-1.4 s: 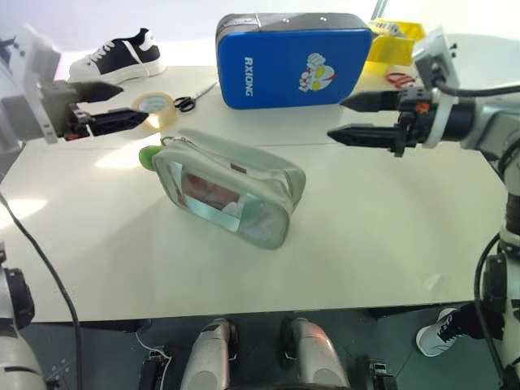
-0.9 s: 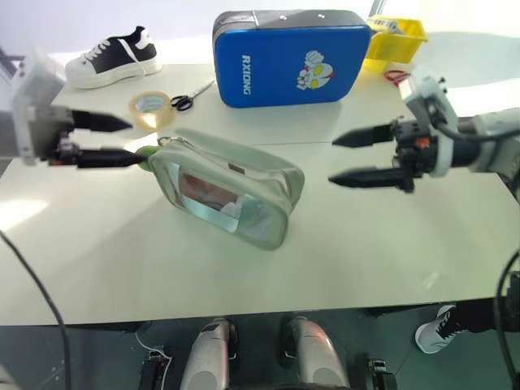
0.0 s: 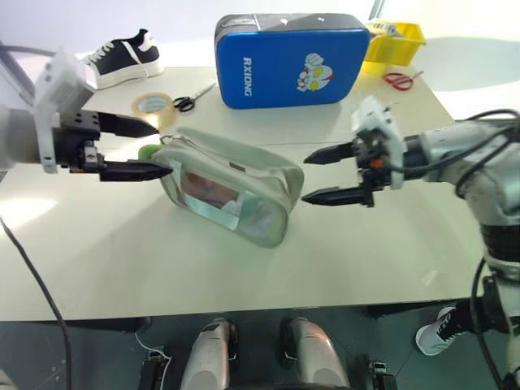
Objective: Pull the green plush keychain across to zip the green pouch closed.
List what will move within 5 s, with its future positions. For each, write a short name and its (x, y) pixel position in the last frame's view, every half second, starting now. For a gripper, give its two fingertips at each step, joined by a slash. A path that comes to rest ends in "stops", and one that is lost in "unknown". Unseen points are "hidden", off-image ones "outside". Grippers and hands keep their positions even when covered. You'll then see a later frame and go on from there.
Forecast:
green pouch with clear window: (229, 188) (242, 171) (249, 171) stops
green plush keychain: (152, 158) (160, 163) (170, 168) (170, 166) (176, 165) (176, 165) (179, 145) (194, 103) (217, 130) stops
left gripper: (160, 132)/(174, 170) (167, 141)/(178, 179) (169, 144)/(180, 182) (158, 140)/(172, 176) (158, 137)/(174, 173) (143, 152)/(166, 171) (162, 134)/(173, 144) (187, 99)/(188, 103) (201, 123)/(211, 149) (184, 147)/(197, 177) (194, 160)/(197, 163)
right gripper: (303, 162)/(301, 198) (301, 131)/(299, 145) (307, 137)/(311, 161) (321, 90)/(318, 119) (256, 149)/(256, 161) (258, 149)/(256, 156) (258, 148)/(256, 155) (255, 147)/(253, 153) (256, 145)/(254, 151) (257, 145)/(254, 150) (255, 143)/(253, 159)

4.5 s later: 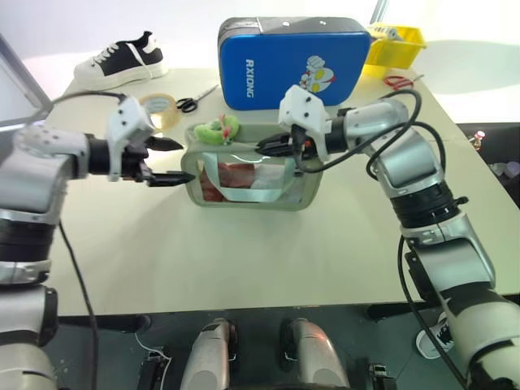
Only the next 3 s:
green plush keychain: (217, 130) (217, 130) (217, 129) (216, 128) (279, 92) (360, 134) (327, 171)
left gripper: (184, 147)/(197, 177) (194, 160)/(197, 163) (194, 160)/(196, 163) (193, 159)/(196, 163) (197, 159)/(199, 163) stops
right gripper: (257, 145)/(254, 150) (255, 143)/(253, 159) (230, 131)/(228, 148) (204, 119)/(202, 136) (275, 88)/(272, 97) (353, 132)/(351, 138) (319, 164)/(318, 169)

